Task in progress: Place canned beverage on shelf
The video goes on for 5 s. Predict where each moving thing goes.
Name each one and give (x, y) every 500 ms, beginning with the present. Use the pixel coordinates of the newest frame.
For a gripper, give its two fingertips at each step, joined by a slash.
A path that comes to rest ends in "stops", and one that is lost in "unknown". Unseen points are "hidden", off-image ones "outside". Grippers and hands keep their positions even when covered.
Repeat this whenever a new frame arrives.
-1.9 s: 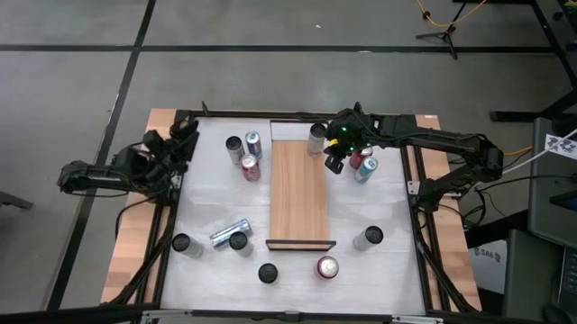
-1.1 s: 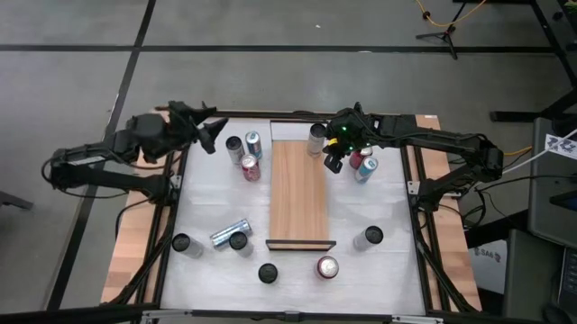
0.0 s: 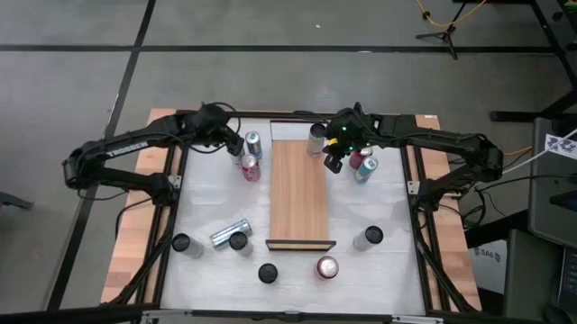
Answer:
robot's left gripper: (231, 133)/(243, 140) (230, 134)/(242, 142) (230, 135)/(243, 143) (228, 137)/(241, 145) (230, 138)/(242, 146) (231, 137)/(243, 145) (230, 140)/(243, 148) (232, 142)/(243, 150) (229, 139)/(239, 147) (228, 137)/(235, 147) (224, 137)/(232, 146)

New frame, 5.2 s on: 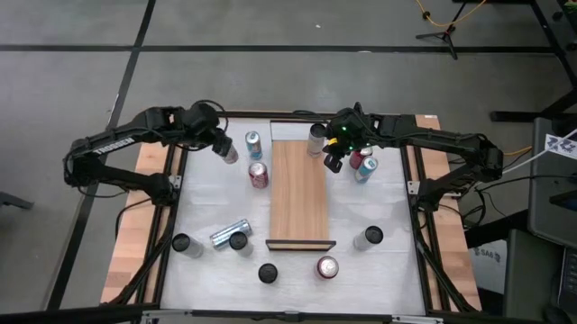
robot's left gripper: (214, 136)/(225, 141) (213, 140)/(228, 139) (222, 149)/(236, 146) (223, 151)/(237, 148) (222, 153)/(239, 150) (221, 155)/(239, 151) (221, 153)/(239, 155) (221, 147)/(236, 157) (223, 146)/(235, 158) (220, 148)/(233, 160) (212, 152)/(224, 165)

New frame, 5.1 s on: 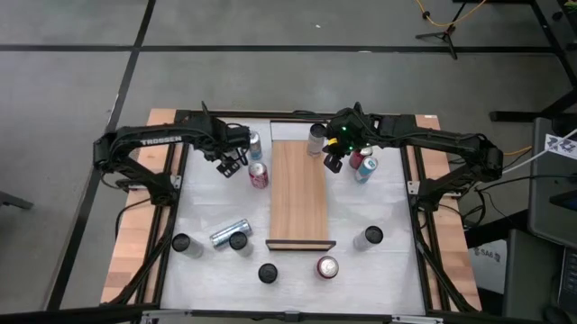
clear bottle with black cap: (232, 154) (232, 154) (232, 154) (232, 154) (232, 154) (232, 154) (231, 154) (231, 154) (230, 155) (224, 162) (222, 165)
robot's left gripper: (211, 151)/(223, 164) (206, 141)/(217, 155) (205, 141)/(217, 156) (219, 132)/(232, 150) (220, 132)/(234, 149) (223, 136)/(237, 152) (225, 140)/(238, 155) (224, 144)/(238, 152) (224, 150)/(237, 152) (214, 162)/(228, 158) (211, 166)/(226, 161)

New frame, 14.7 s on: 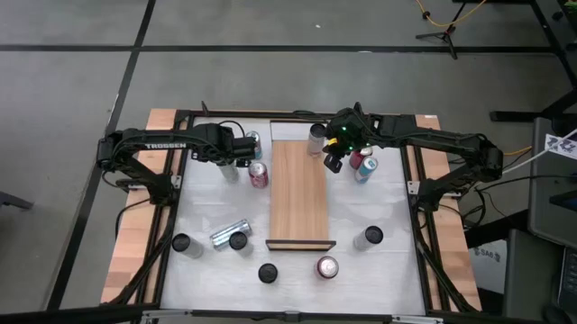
robot's left gripper: (214, 156)/(237, 159) (220, 151)/(239, 163) (220, 151)/(239, 165) (222, 150)/(240, 164) (227, 148)/(241, 165) (232, 151)/(236, 173) (232, 151)/(228, 173) (231, 151)/(221, 171) stops

